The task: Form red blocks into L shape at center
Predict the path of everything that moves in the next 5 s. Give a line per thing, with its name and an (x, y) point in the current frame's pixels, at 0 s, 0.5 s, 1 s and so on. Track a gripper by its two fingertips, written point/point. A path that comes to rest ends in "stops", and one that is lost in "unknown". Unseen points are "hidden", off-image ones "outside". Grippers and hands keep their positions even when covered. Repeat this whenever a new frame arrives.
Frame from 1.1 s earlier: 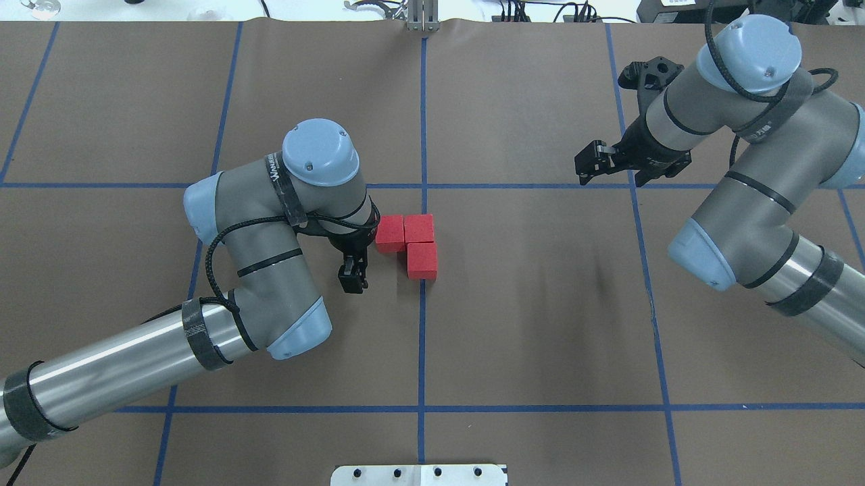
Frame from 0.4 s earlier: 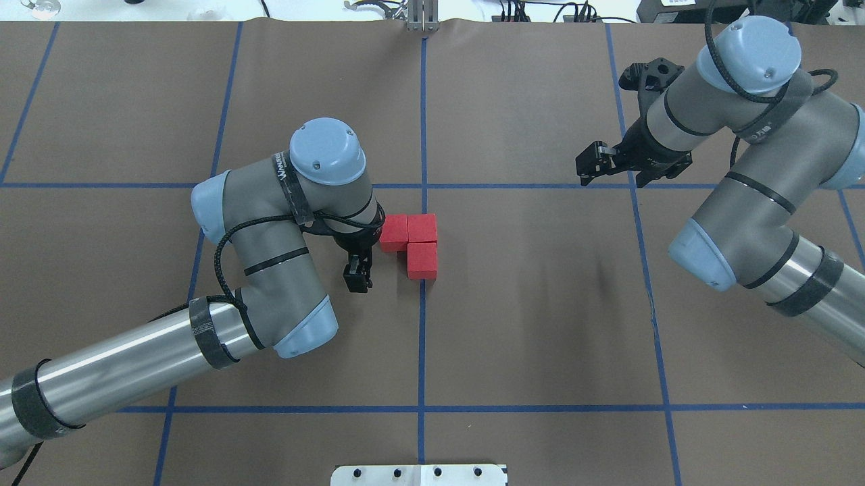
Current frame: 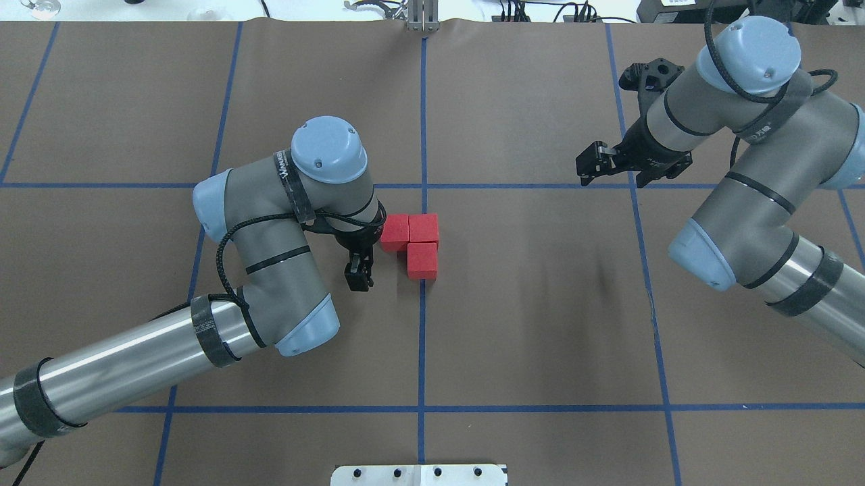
robot's left gripper: (368, 283)/(376, 238) (360, 273)/(369, 227) (306, 266)/(329, 217) (149, 251)/(200, 211) outside/(35, 177) outside outside outside outside outside outside
robot's right gripper: (585, 181)/(636, 182) (585, 181)/(636, 182) (597, 171)/(648, 173) (678, 144)/(730, 146) (814, 126)/outside (855, 132)/outside (860, 140)/outside (863, 145)/outside outside outside outside

